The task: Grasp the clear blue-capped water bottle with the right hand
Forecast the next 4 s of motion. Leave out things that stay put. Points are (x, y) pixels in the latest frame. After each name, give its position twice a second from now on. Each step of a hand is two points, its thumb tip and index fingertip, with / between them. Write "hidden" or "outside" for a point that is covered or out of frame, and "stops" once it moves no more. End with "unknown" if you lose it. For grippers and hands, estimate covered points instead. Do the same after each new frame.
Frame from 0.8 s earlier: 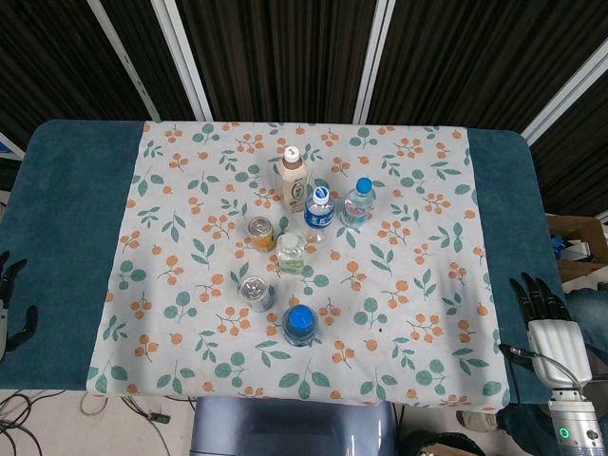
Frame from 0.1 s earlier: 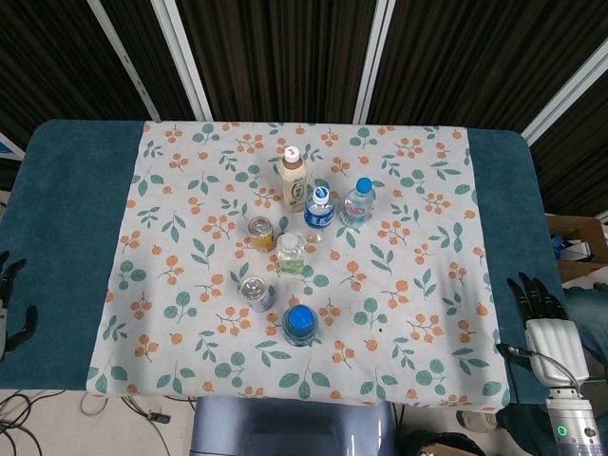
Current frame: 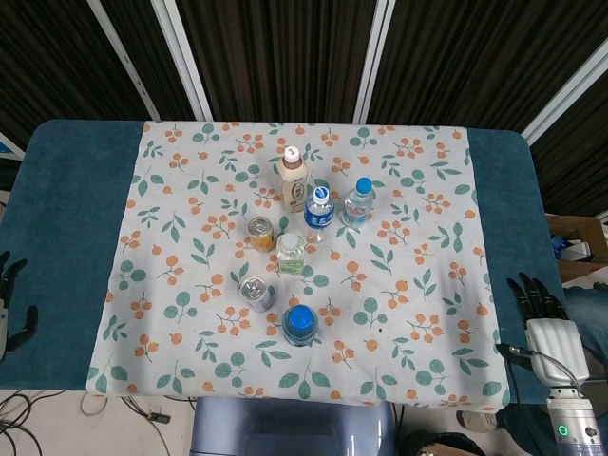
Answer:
clear blue-capped water bottle: (357, 205) (357, 205) (357, 205) (357, 205) (357, 205) (357, 205) (357, 207) (355, 210) (369, 204)
right robot hand: (497, 346)/(508, 279) (498, 329)/(512, 262) (462, 282)/(479, 215) (414, 243)/(431, 183) (383, 228)/(399, 176) (366, 223)/(379, 179) (356, 223)/(366, 186) (350, 222)/(359, 192) (364, 216)/(375, 190)

